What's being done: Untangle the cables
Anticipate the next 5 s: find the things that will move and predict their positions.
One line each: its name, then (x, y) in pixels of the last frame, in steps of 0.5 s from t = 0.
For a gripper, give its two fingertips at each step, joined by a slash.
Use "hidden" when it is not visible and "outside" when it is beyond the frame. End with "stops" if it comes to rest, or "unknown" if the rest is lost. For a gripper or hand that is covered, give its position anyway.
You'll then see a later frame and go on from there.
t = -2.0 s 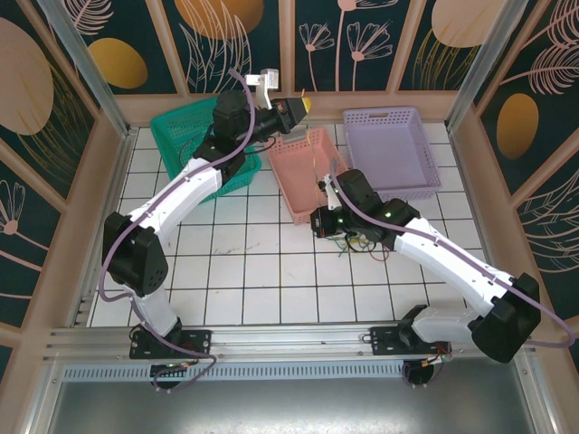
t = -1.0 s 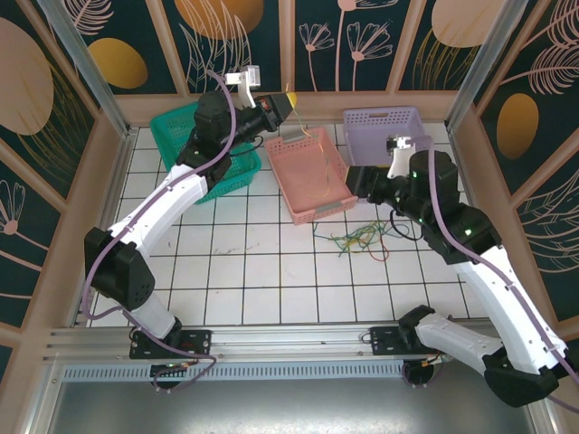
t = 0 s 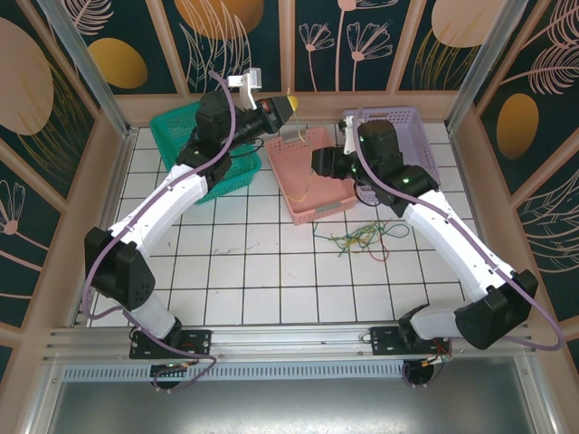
yellow-green cable: (306, 154) (319, 149) (333, 145) (355, 148) (382, 156) (397, 160) stops
red cable: (377, 242) (377, 242) (377, 242) (377, 242) (377, 242) (377, 242) (377, 242) (377, 242) (377, 242) (377, 242) (366, 232)
robot's left gripper: (294, 100)/(294, 99) (296, 106)/(296, 106) (297, 108)/(299, 108) (276, 121)/(298, 113) (298, 164)/(321, 158) (299, 196)/(311, 195) (309, 233)/(325, 235) (336, 240)/(354, 244) (334, 241)/(351, 244) (333, 245)/(353, 248) (321, 247)/(344, 250)
robot's right gripper: (315, 156)/(334, 154) (312, 152)/(335, 149) (316, 152)/(317, 152) (400, 133)/(400, 134) (395, 139)/(407, 146) (403, 176)/(414, 188) (402, 234)/(408, 244) (397, 230)/(408, 243) (382, 254)/(393, 263) (388, 253)/(389, 254) (365, 244)/(365, 245)

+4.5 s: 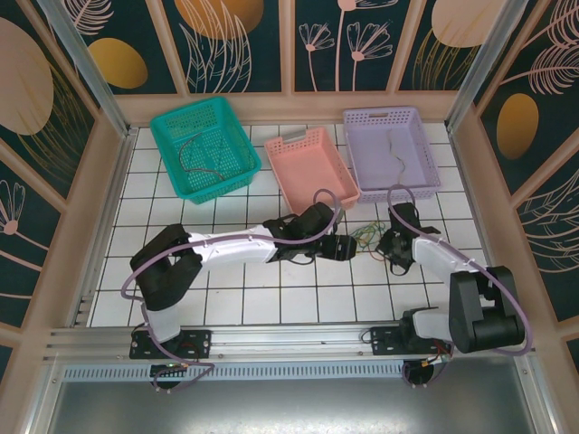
red cable: (377, 242) (366, 232) (355, 222) (359, 200) (365, 188) (380, 159) (357, 167) (329, 166) (320, 156) (315, 145) (309, 134)
long yellow-green cable: (359, 239) (354, 242) (348, 246) (342, 253) (326, 245) (297, 254) (290, 252) stops
green cable: (364, 237) (358, 239) (353, 241) (352, 252) (337, 232) (308, 251) (304, 255) stops
short yellow-green cable: (365, 236) (358, 239) (351, 242) (349, 244) (337, 233) (309, 246) (304, 249) stops
robot's left gripper: (333, 245)/(353, 248) (321, 247)/(345, 250) (319, 247)/(332, 249) (310, 250)/(315, 251) (288, 241)/(289, 241) (264, 247)/(265, 247) (252, 233)/(272, 223) (258, 152)/(280, 138) (259, 157)/(277, 141) (287, 154)/(290, 140) (297, 160)/(301, 147)
robot's right gripper: (388, 253)/(390, 254) (366, 245)/(366, 245) (355, 223)/(355, 223) (362, 191)/(362, 191) (370, 185)/(370, 185) (392, 160)/(392, 160) (370, 168)/(370, 169) (338, 167)/(338, 167) (327, 154)/(327, 154) (321, 146)/(321, 146) (315, 139)/(315, 139)

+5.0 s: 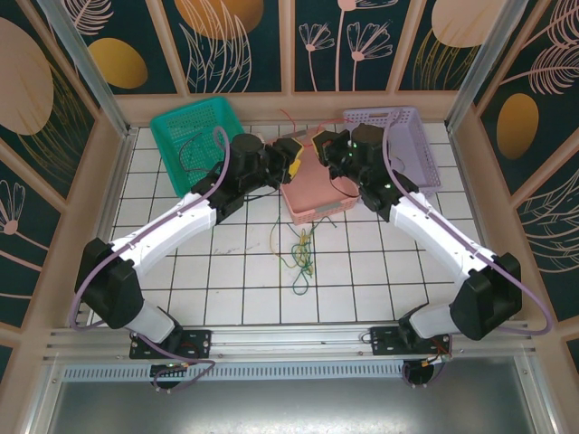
red cable: (309, 134) (305, 136) (300, 139) (298, 140) (252, 144) (210, 147) (203, 156) stops
robot's left gripper: (298, 160)/(301, 147) (293, 158)/(297, 143) (293, 161)/(296, 148) (296, 155)/(296, 154) (247, 143)/(247, 142) (200, 139)/(200, 139) (193, 146)/(207, 136) (257, 226)/(270, 219) (268, 242)/(277, 238) (284, 234)/(284, 233) (287, 222)/(288, 222)
robot's right gripper: (314, 139)/(314, 139) (311, 144)/(311, 144) (307, 148)/(307, 149) (303, 152)/(303, 153) (315, 133)/(327, 149) (310, 151)/(327, 160) (312, 165)/(329, 171) (313, 237)/(328, 239) (311, 236)/(325, 240) (304, 241)/(322, 248) (304, 239)/(315, 250)

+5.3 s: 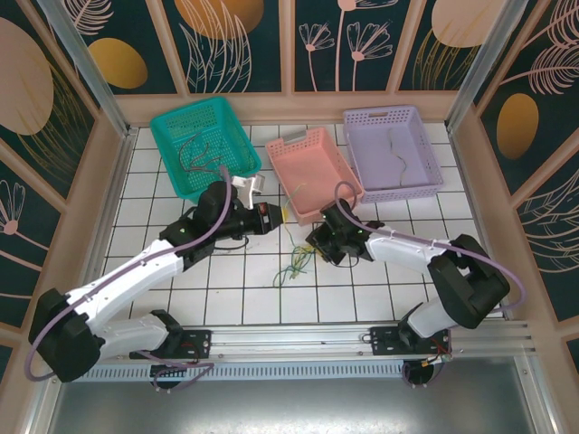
long yellow-green cable: (294, 235) (287, 190) (288, 195) (279, 180) (283, 194) (283, 190) (281, 184) (273, 185) (282, 214) (294, 237) (308, 238)
green cable: (296, 263) (292, 220) (288, 239) (297, 203) (286, 234) (290, 232) (304, 223) (328, 226) (350, 237) (354, 259) (361, 265)
short yellow-green cable: (302, 257) (298, 212) (295, 231) (298, 199) (296, 225) (297, 221) (307, 210) (331, 217) (352, 227) (356, 246) (363, 256)
robot's left gripper: (285, 213)/(286, 213) (274, 171)/(275, 171) (272, 169)/(273, 169) (262, 165)/(262, 165) (268, 169)/(269, 169) (270, 165)/(270, 165) (269, 164)/(269, 164) (226, 149)/(226, 149) (216, 195)/(217, 195) (217, 223)/(218, 223) (221, 230)/(222, 229)
robot's right gripper: (311, 242)/(317, 250) (348, 245)/(350, 247) (350, 227)/(355, 234) (325, 225)/(336, 234) (307, 229)/(320, 237) (293, 223)/(306, 230) (288, 221)/(295, 225) (326, 235)/(327, 236) (349, 247)/(350, 248) (358, 262)/(360, 263) (364, 268)/(365, 269)

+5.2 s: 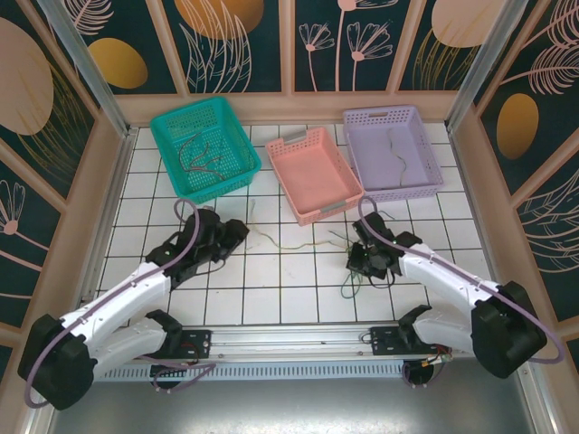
long yellow-green cable: (299, 241) (285, 248) (276, 244) (270, 232) (265, 222) (265, 222) (268, 215) (268, 215) (262, 214) (258, 221) (225, 206)
green cable: (356, 259) (334, 254) (321, 251) (311, 249) (301, 247) (298, 250) (302, 249) (302, 251) (326, 241) (346, 250) (359, 262)
short yellow-green cable: (358, 253) (335, 241) (320, 237) (312, 241) (304, 245) (303, 248) (308, 247) (316, 245) (350, 235) (371, 240) (380, 246)
robot's left gripper: (236, 239)/(245, 229) (289, 246)/(295, 226) (296, 245)/(298, 233) (292, 226)/(293, 226) (288, 222)/(288, 221) (288, 224)/(288, 223) (295, 222)/(295, 222) (293, 222)/(294, 222) (276, 221)/(276, 221) (250, 223)/(251, 222) (231, 213)/(232, 213)
robot's right gripper: (354, 266)/(356, 266) (332, 256)/(334, 257) (319, 251)/(321, 251) (322, 252)/(323, 252) (339, 262)/(339, 262) (327, 233)/(337, 243) (319, 234)/(324, 244) (325, 238)/(326, 238) (369, 232)/(370, 232) (394, 233)/(395, 233) (407, 238)/(407, 239)

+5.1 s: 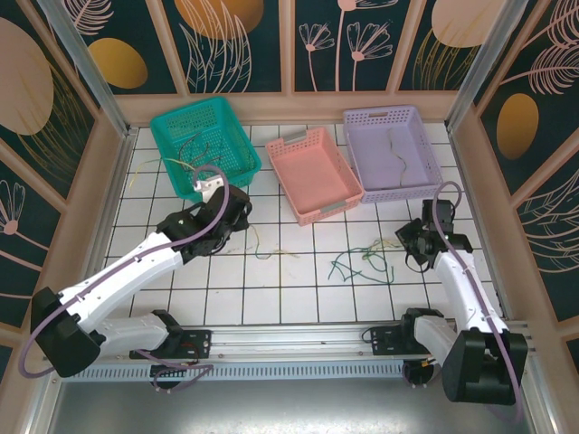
long yellow-green cable: (219, 203) (257, 158) (292, 128) (301, 132) (304, 135) (312, 139) (322, 144) (391, 122) (420, 98) (405, 149) hidden
robot's left gripper: (232, 210)/(232, 210) (266, 180)/(267, 180) (314, 147)/(315, 148) (327, 139)/(328, 139) (330, 140)/(331, 141) (333, 139)/(334, 139) (334, 135)/(340, 136) (267, 122)/(293, 118) (270, 144)/(291, 139) (269, 148)/(289, 144) (273, 148)/(292, 144)
robot's right gripper: (406, 239)/(406, 239) (380, 198)/(393, 208) (333, 164)/(344, 166) (319, 161)/(332, 160) (327, 165)/(341, 163) (320, 158)/(323, 158) (329, 155)/(329, 155) (388, 125)/(388, 125) (412, 103)/(412, 103) (396, 155)/(396, 156) (388, 158)/(389, 158)

